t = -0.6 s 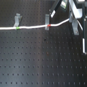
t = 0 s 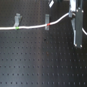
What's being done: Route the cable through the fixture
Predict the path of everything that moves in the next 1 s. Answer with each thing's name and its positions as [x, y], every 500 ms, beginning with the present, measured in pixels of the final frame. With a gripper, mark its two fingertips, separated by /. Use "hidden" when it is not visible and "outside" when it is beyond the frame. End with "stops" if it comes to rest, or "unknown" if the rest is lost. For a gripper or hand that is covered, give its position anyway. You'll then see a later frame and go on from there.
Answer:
white cable with colored tape: [45, 25] [43, 25] [42, 25]
robot gripper: [70, 17]/[71, 15] [68, 19]/[69, 17] [66, 22]/[67, 20]

